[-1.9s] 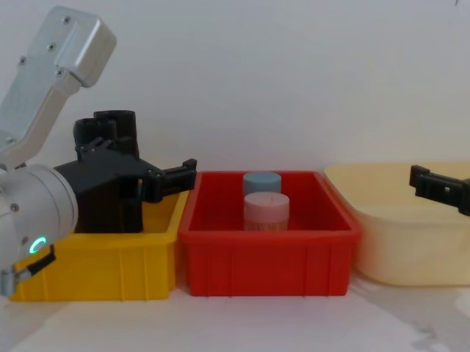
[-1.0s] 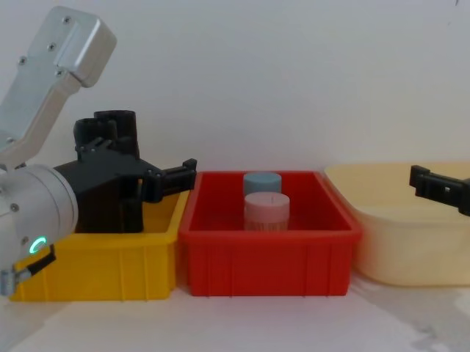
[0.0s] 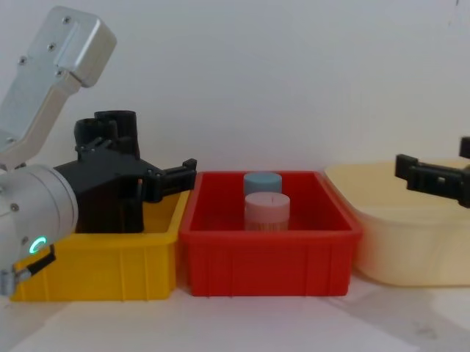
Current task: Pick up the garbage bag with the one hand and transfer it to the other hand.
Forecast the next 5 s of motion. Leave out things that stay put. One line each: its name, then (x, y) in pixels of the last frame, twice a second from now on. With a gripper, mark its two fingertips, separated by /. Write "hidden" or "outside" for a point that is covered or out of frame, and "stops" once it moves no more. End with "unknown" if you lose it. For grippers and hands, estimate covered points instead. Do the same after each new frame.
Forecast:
pink-lidded toothpick jar: (267, 232) (267, 232) (267, 232) (267, 232) (267, 232) (267, 232) (267, 232) (267, 232) (267, 230) (291, 181) (354, 100)
right gripper: (404, 166)/(467, 147) (342, 165)/(399, 139) (305, 177)/(354, 150) (289, 179)/(330, 149) (277, 197)/(315, 164) (265, 211)/(302, 177) (255, 217)/(291, 185) (251, 218)/(283, 189) (252, 215)/(278, 191) (275, 163)/(303, 142) (341, 79)/(373, 61)

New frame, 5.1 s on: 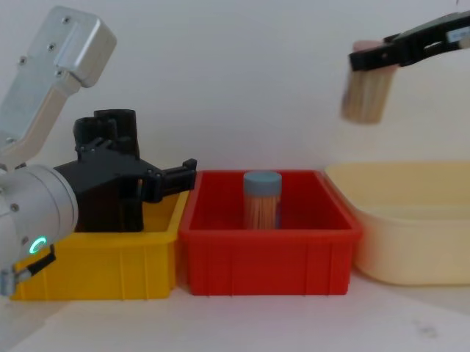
pink-lidded toothpick jar: (369, 82) (424, 98) (404, 196) (403, 217) (407, 219) stops
black garbage bag roll: (98, 192) (98, 192) (98, 192) (98, 192) (98, 192) (98, 192) (98, 192) (98, 192) (98, 192) (99, 189) (112, 162)
left gripper: (189, 174)/(125, 147) (189, 174)/(125, 147) (189, 174)/(125, 147) (192, 173)/(128, 146) (196, 172)/(132, 144) (179, 179)/(115, 155) (134, 176)/(66, 158) (126, 172)/(62, 158) (129, 166)/(77, 157) (130, 162)/(102, 156) (132, 135)/(114, 131)
right gripper: (356, 62)/(389, 44) (410, 78)/(445, 60) (398, 138)/(436, 114) (393, 159)/(433, 132) (389, 171)/(432, 142) stops

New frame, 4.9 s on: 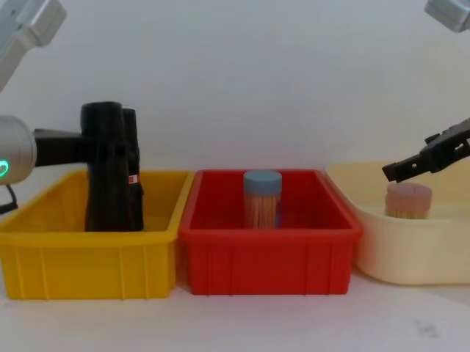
black garbage bag roll: (107, 177) (134, 101) (186, 67) (245, 81) (270, 93) (282, 98) (284, 99) (285, 100) (284, 100) (283, 99) (291, 100)
left gripper: (128, 150)/(109, 146) (149, 72)/(133, 71) (198, 30)/(184, 32) (260, 49)/(246, 50) (288, 63)/(275, 64) (300, 69)/(288, 70) (303, 70)/(290, 71) (304, 70)/(291, 71) (304, 70)/(292, 71) (301, 70)/(299, 71) (297, 70)/(313, 71)
right gripper: (389, 172)/(431, 143) (389, 172)/(431, 143) (389, 172)/(431, 143) (389, 172)/(431, 143) (372, 161)/(412, 133) (340, 147)/(377, 123) (300, 143)/(333, 127) (273, 152)/(300, 141) (264, 152)/(272, 145) (269, 151)/(255, 148) (279, 150)/(265, 147)

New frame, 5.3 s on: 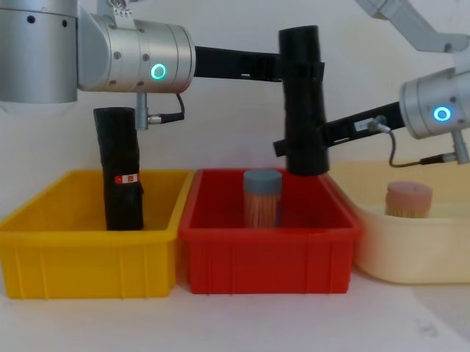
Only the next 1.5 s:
black garbage bag roll: (303, 101) (343, 130) (384, 159) (424, 188)
right gripper: (293, 150)/(279, 148) (345, 149)/(343, 145) (397, 148)/(406, 141) (449, 147)/(469, 138)

